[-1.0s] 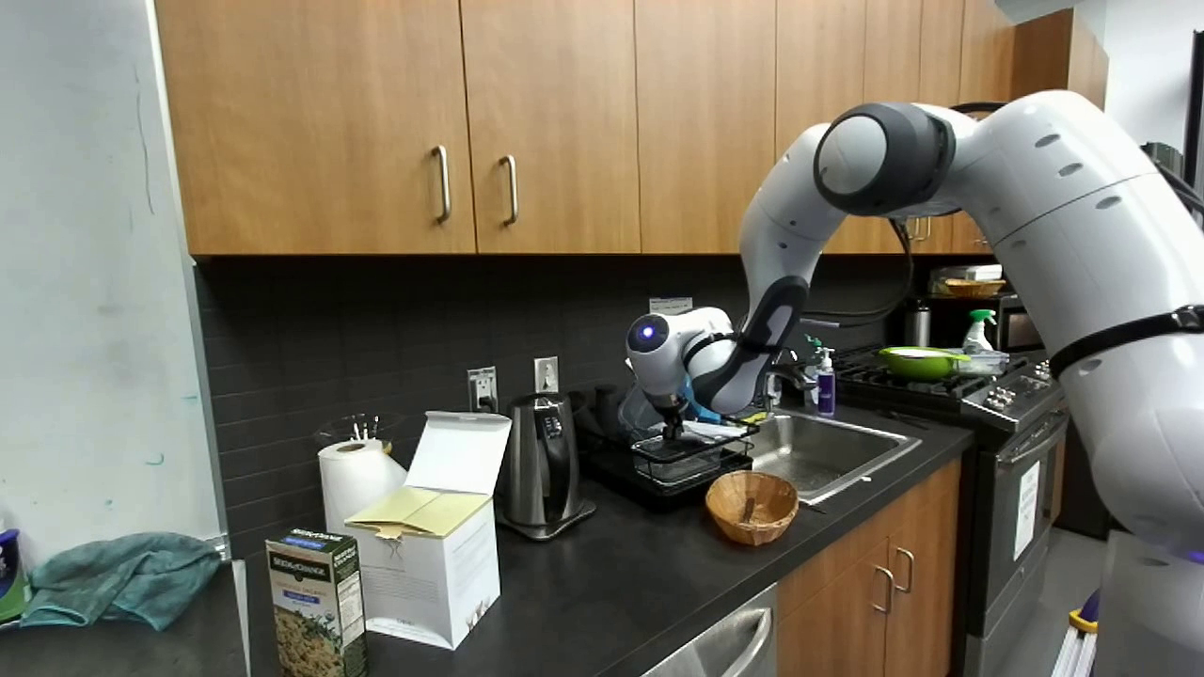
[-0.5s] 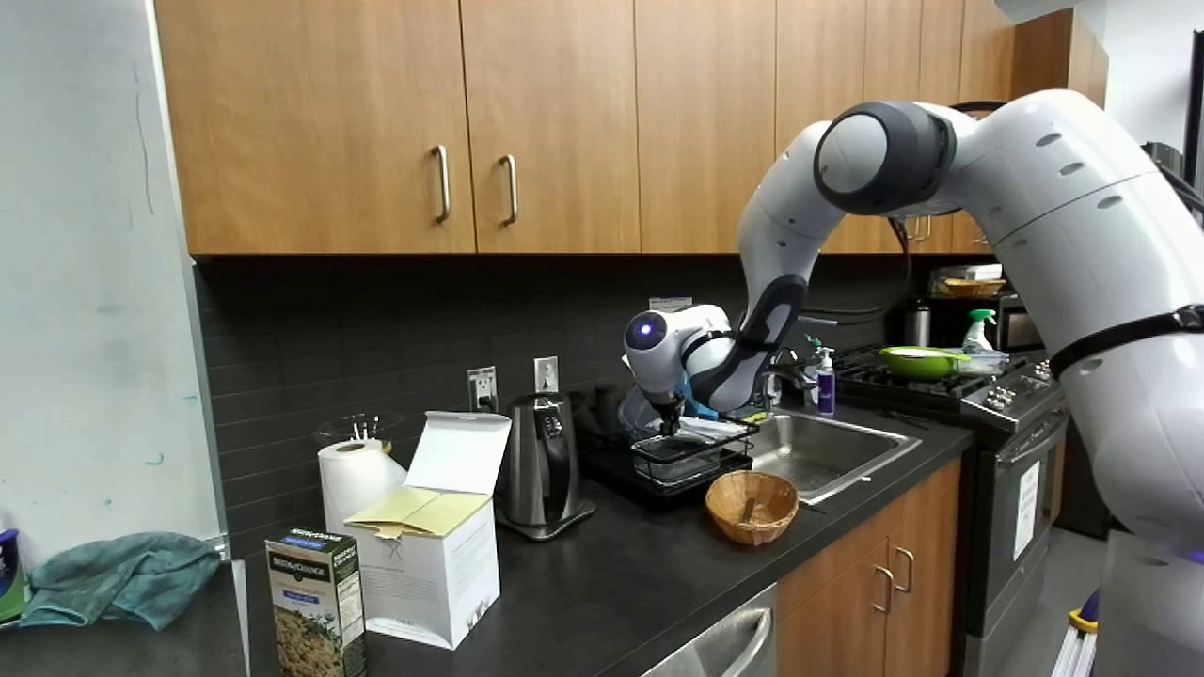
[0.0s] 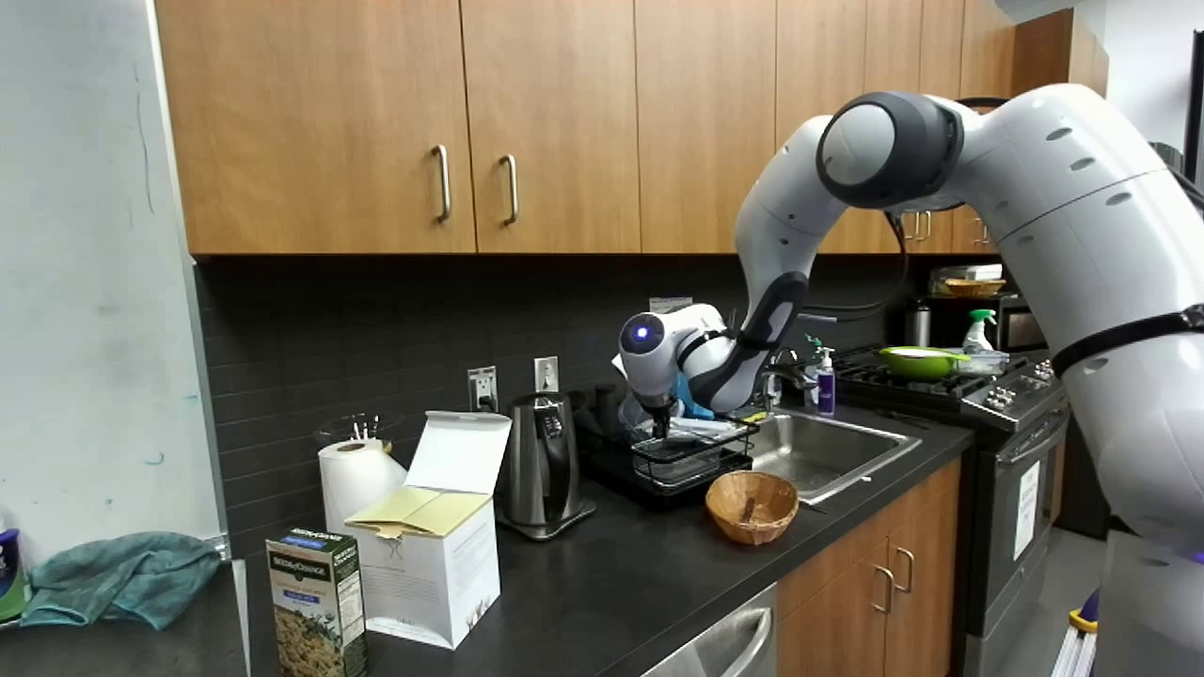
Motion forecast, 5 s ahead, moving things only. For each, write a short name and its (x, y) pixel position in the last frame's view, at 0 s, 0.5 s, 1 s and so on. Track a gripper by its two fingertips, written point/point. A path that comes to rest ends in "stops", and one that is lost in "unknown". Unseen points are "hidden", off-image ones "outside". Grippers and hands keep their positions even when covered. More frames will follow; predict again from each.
gripper: (665, 420)/(665, 427) (662, 421)/(662, 427) (661, 423)/(662, 429) (658, 423)/(659, 429) (656, 422)/(656, 429) (660, 422)/(661, 428) (666, 421)/(666, 428) (667, 424)/(668, 430) (665, 425)/(668, 445) (665, 416)/(672, 458) (681, 434)/(683, 477)

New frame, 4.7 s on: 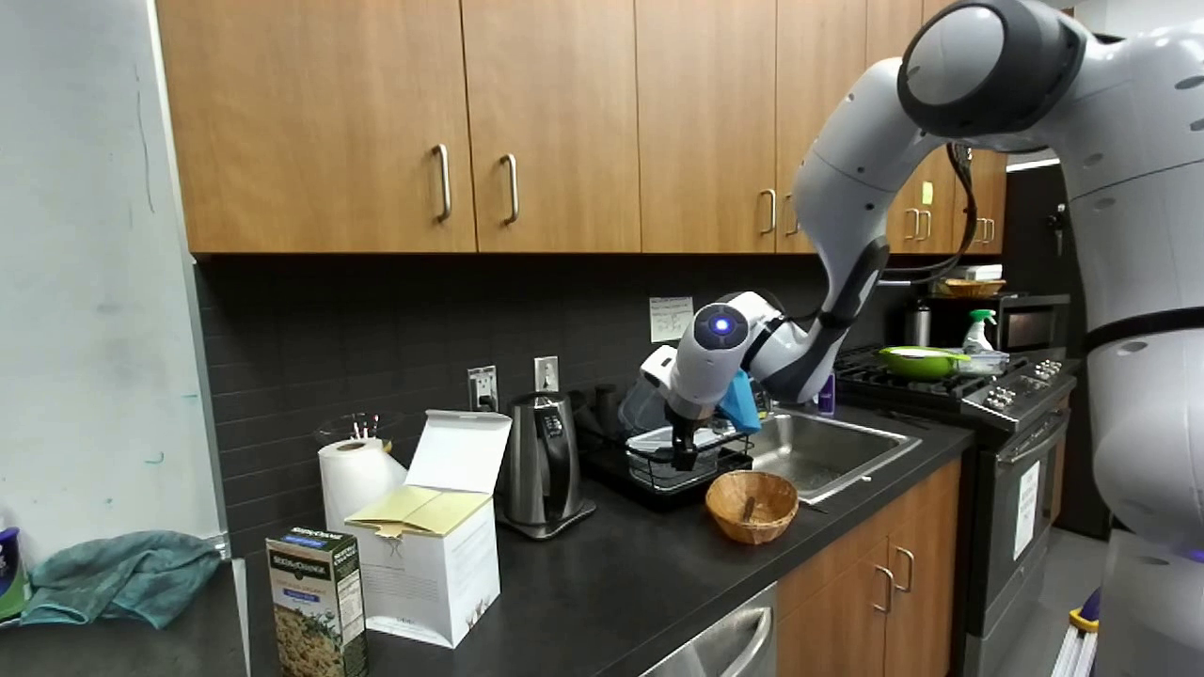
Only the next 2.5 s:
gripper: (669, 422)/(675, 465) (686, 435)/(685, 477) (701, 432)/(690, 468) (724, 409)/(704, 440) (737, 404)/(713, 432) (739, 404)/(715, 430)

